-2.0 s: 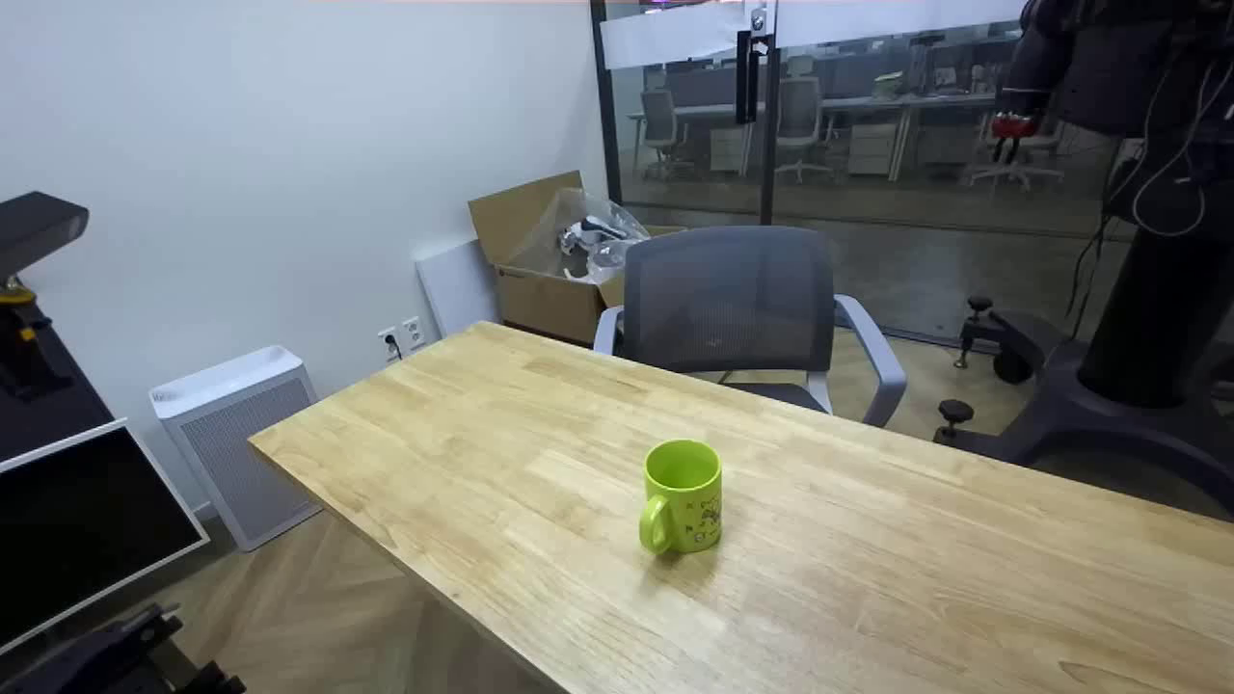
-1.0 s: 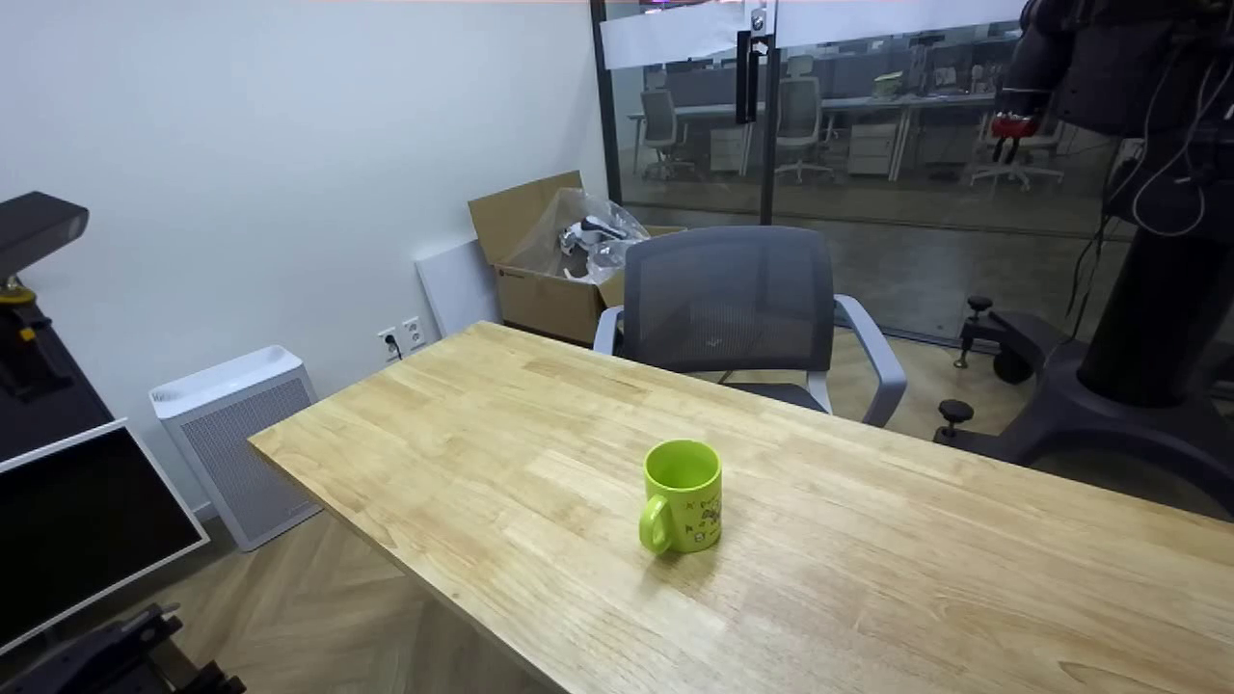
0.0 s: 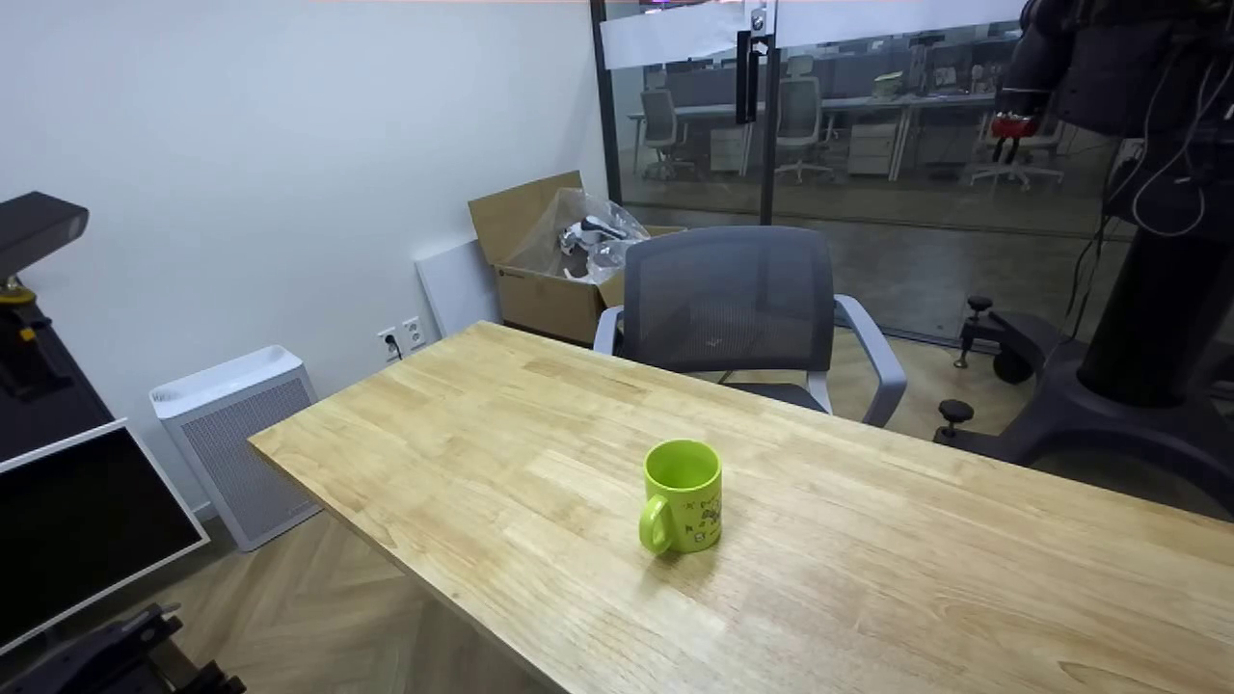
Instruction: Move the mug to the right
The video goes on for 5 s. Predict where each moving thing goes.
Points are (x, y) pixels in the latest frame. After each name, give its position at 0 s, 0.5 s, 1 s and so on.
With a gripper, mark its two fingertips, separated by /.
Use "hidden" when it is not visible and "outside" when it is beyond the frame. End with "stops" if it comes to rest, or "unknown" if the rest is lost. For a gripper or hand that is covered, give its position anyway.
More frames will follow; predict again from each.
gripper: outside outside (750, 66)/(550, 73) (916, 302)/(706, 253) (963, 347)/(757, 291) (964, 342)/(758, 286) (961, 339)/(757, 285) (849, 381)/(711, 345) (752, 455)/(651, 425) (745, 506)/(652, 480) (760, 504)/(669, 482)

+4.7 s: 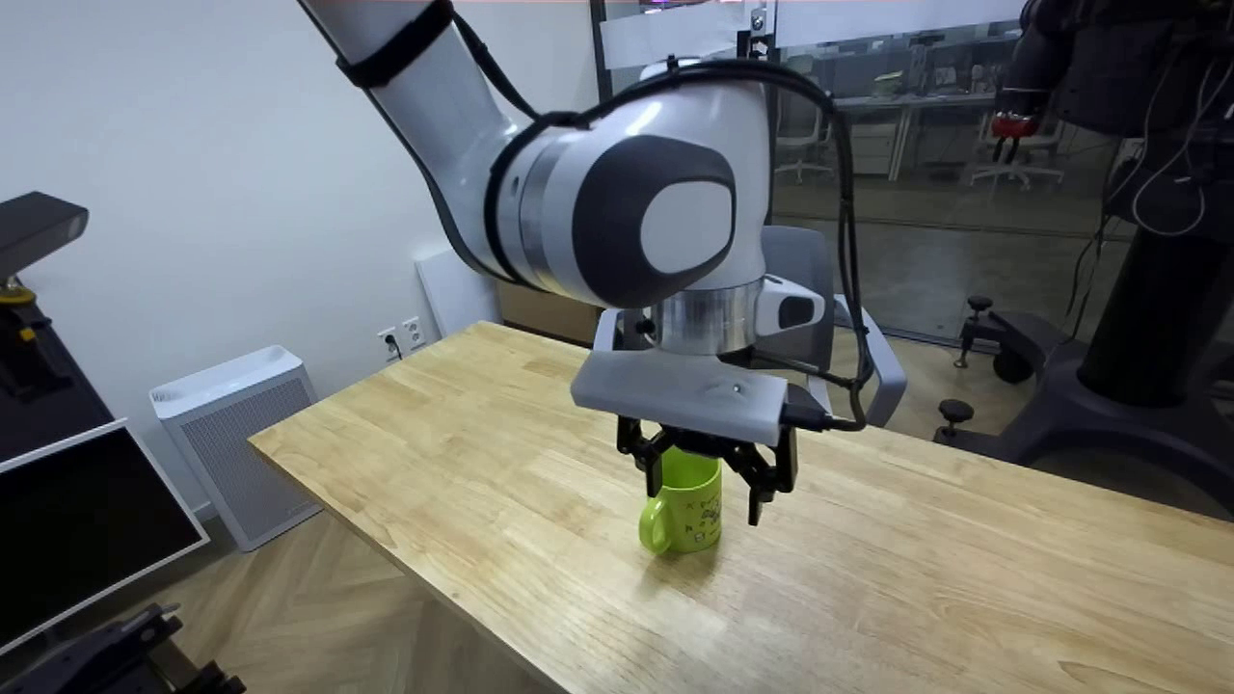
green mug: (681, 497) (681, 497) (681, 497) (681, 497) (681, 497) (681, 503) (682, 514) (682, 525) (675, 507) (670, 484) (668, 480)
gripper: (751, 516)/(660, 492) (765, 491)/(675, 472) (782, 484)/(695, 464) (783, 495)/(701, 473) (764, 502)/(685, 479) (759, 515)/(682, 492) (735, 523)/(697, 512) (723, 530)/(714, 528) (713, 511)/(704, 509) (710, 474)/(701, 472) (705, 474)/(695, 472)

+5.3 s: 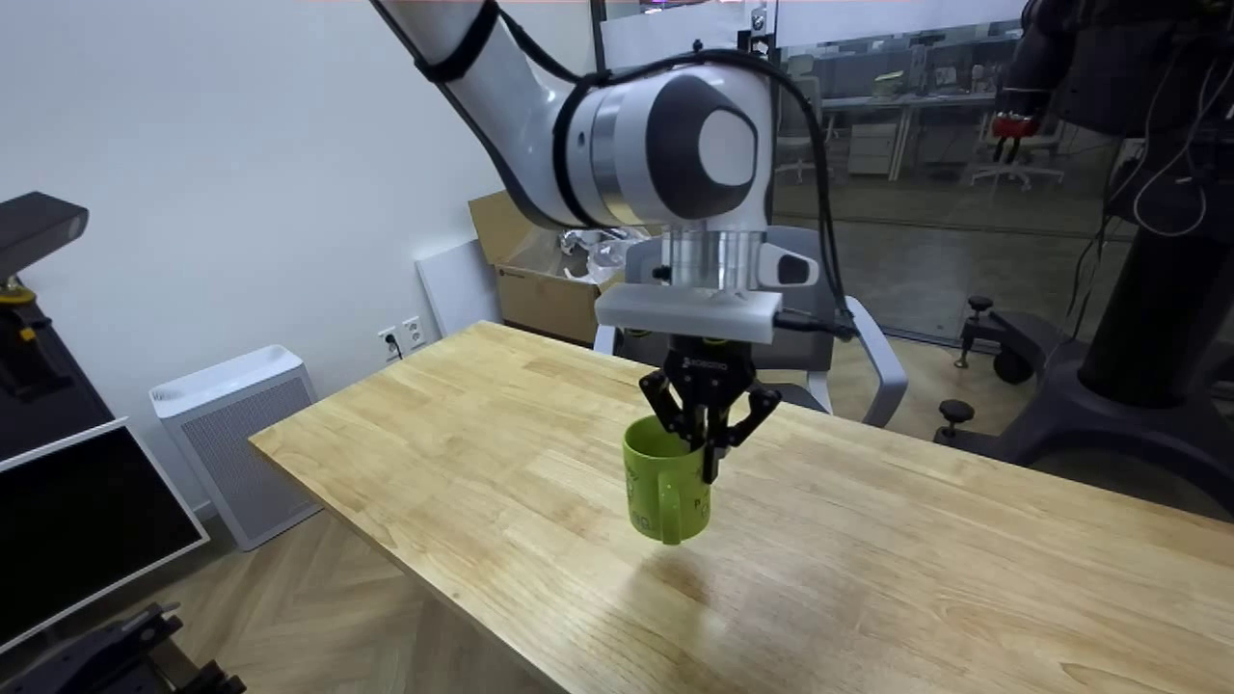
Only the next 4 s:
green mug: (667, 478) (822, 536) (877, 537) (845, 576) (845, 604) (847, 620) stops
gripper: (708, 478)/(699, 475) (889, 547)/(875, 542) (939, 541)/(924, 536) (903, 587)/(890, 582) (901, 616)/(888, 610) (902, 635)/(889, 630) (923, 645)/(879, 625) (949, 615)/(845, 573) (929, 439)/(808, 413)

